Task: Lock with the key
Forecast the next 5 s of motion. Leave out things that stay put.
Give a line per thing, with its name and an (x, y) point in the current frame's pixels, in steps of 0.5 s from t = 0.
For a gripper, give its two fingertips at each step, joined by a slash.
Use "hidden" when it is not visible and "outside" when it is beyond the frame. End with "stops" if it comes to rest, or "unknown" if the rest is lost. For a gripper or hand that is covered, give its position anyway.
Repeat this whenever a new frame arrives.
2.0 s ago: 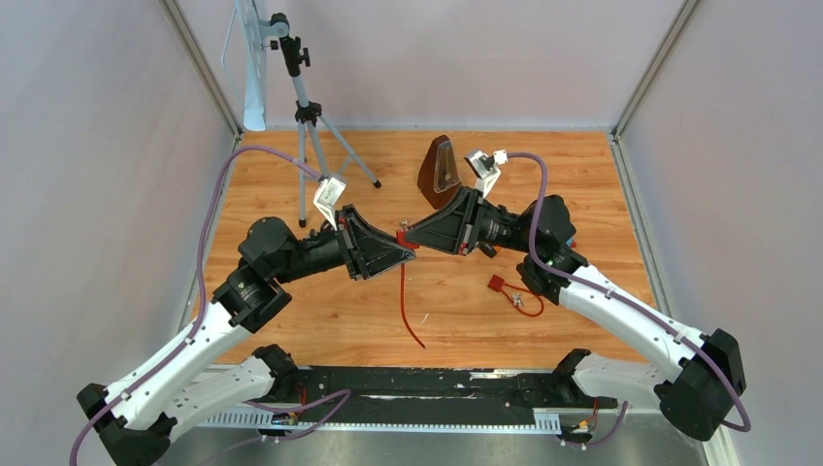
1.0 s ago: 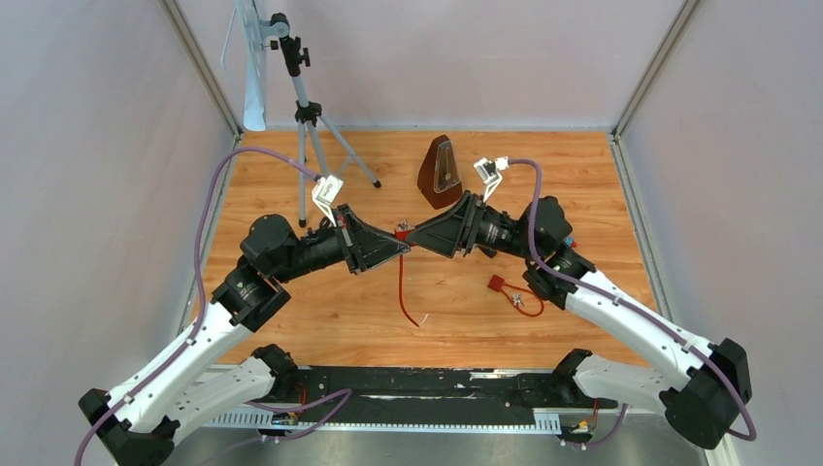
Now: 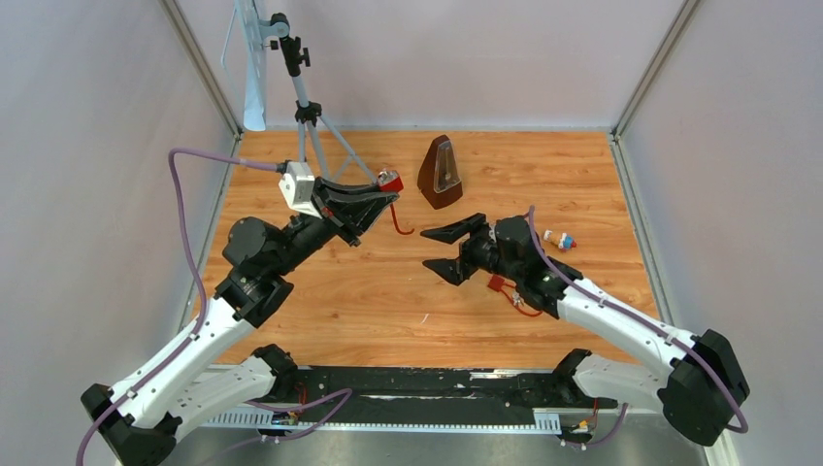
red cable padlock: (395, 201) (396, 208) (396, 223) (394, 243) (393, 248) (395, 248) (397, 251) (397, 251) (397, 246) stops
small silver keys: (385, 176) (385, 183) (385, 187) (391, 202) (391, 209) (392, 210) (397, 212) (396, 214) (397, 209) (395, 206) (391, 207)
robot's left gripper: (394, 188)/(394, 188) (395, 196)/(395, 196) (391, 195)/(391, 195) (395, 219)/(395, 219) (396, 224)/(396, 224) (397, 226)/(397, 226) (401, 230)/(401, 230) (400, 232)/(400, 232) (404, 228)/(404, 228) (400, 225)/(400, 225) (396, 225)/(396, 225)
robot's right gripper: (423, 233)/(425, 260) (412, 234)/(412, 240) (411, 224)/(411, 226) (397, 245)/(398, 244) (393, 247)/(394, 246) (394, 244)/(395, 242) (393, 244)/(393, 242) (394, 243)/(395, 242) (394, 234)/(395, 233) (394, 232)/(398, 229) (403, 264)/(413, 253)

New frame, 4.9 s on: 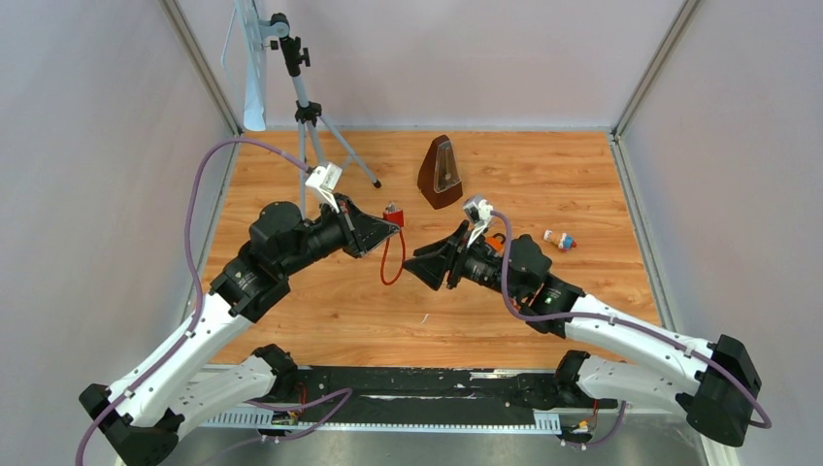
red cable padlock: (393, 242) (390, 242) (392, 244) (395, 247) (391, 256) (382, 273) (376, 276) (374, 275) (376, 280) (379, 294) (381, 314)
small silver keys: (391, 207) (390, 207) (393, 209) (399, 212) (398, 225) (396, 249) (394, 256) (392, 256) (392, 261) (393, 279) (395, 302)
robot's left gripper: (396, 225)/(396, 225) (396, 226)/(396, 226) (397, 227)/(397, 227) (405, 231)/(405, 231) (400, 242)/(400, 242) (393, 265)/(393, 265) (386, 268)/(386, 268) (387, 268)/(387, 268) (386, 268)/(386, 268) (391, 288)/(391, 288) (391, 313)/(391, 313)
robot's right gripper: (403, 263)/(413, 253) (392, 247)/(393, 246) (395, 246)/(396, 245) (396, 251)/(397, 250) (399, 261)/(410, 250) (437, 250)/(443, 243) (404, 255)/(414, 253) (391, 253)/(399, 253) (390, 253)/(391, 252) (397, 280)/(397, 278) (398, 308)/(398, 305)

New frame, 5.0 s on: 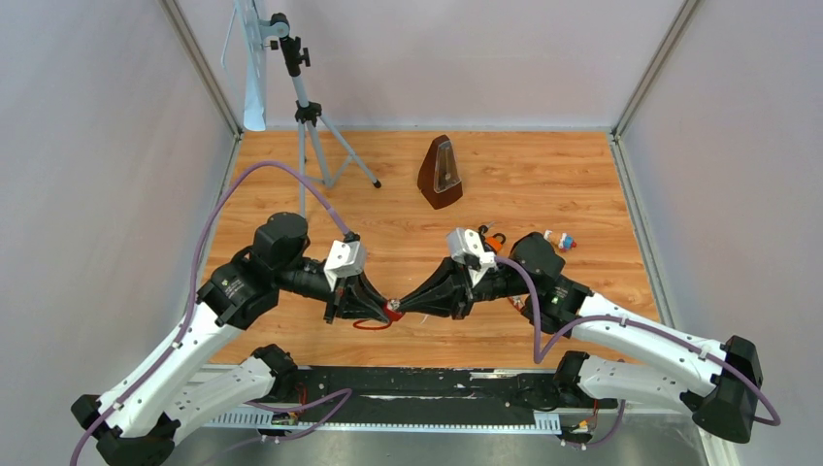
red cable padlock: (381, 315) (384, 313) (387, 312) (387, 308) (388, 308) (388, 309) (392, 308) (397, 309) (401, 301) (392, 309) (390, 308)
small silver keys: (395, 304) (399, 299) (404, 295) (403, 289) (401, 288) (400, 288) (403, 286) (409, 288) (414, 280) (411, 289) (410, 288)
robot's left gripper: (391, 314)/(391, 314) (392, 321)/(392, 321) (397, 306)/(397, 306) (396, 302)/(396, 302) (397, 298)/(397, 298) (398, 302)/(398, 302) (400, 302)/(400, 302) (408, 304)/(408, 304) (411, 297)/(411, 297) (402, 309)/(402, 309) (403, 298)/(403, 298)
robot's right gripper: (398, 308)/(398, 306) (399, 317)/(398, 311) (418, 287)/(423, 261) (406, 285)/(410, 276) (402, 287)/(403, 284) (397, 286)/(398, 284) (403, 287)/(404, 286) (414, 289)/(414, 287) (418, 274)/(419, 273) (445, 240)/(446, 237) (417, 283)/(423, 275)

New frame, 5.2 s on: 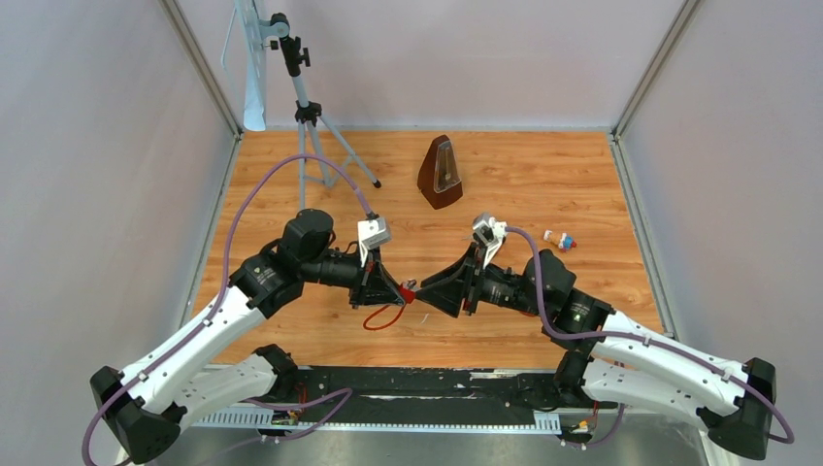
red cable padlock: (391, 306) (392, 310) (393, 311) (394, 314) (393, 315) (391, 312) (398, 289) (431, 278) stops
small silver keys: (410, 284) (409, 287) (407, 289) (411, 294) (427, 277) (444, 254) hidden hidden hidden hidden (440, 292)
robot's left gripper: (404, 299)/(404, 299) (404, 303)/(404, 303) (404, 304)/(404, 304) (402, 307)/(402, 307) (410, 304)/(410, 304) (403, 307)/(403, 307) (404, 277)/(404, 277) (436, 261)/(436, 261) (429, 265)/(446, 258) (385, 255)/(416, 247) (313, 261)/(348, 250)
robot's right gripper: (415, 293)/(420, 284) (409, 291)/(413, 284) (406, 288)/(408, 285) (409, 294)/(409, 292) (417, 289)/(418, 287) (441, 241)/(442, 239) (434, 254)/(436, 254) (451, 276)/(453, 276) (448, 290)/(450, 290) (434, 286)/(441, 286) (455, 250)/(491, 257)

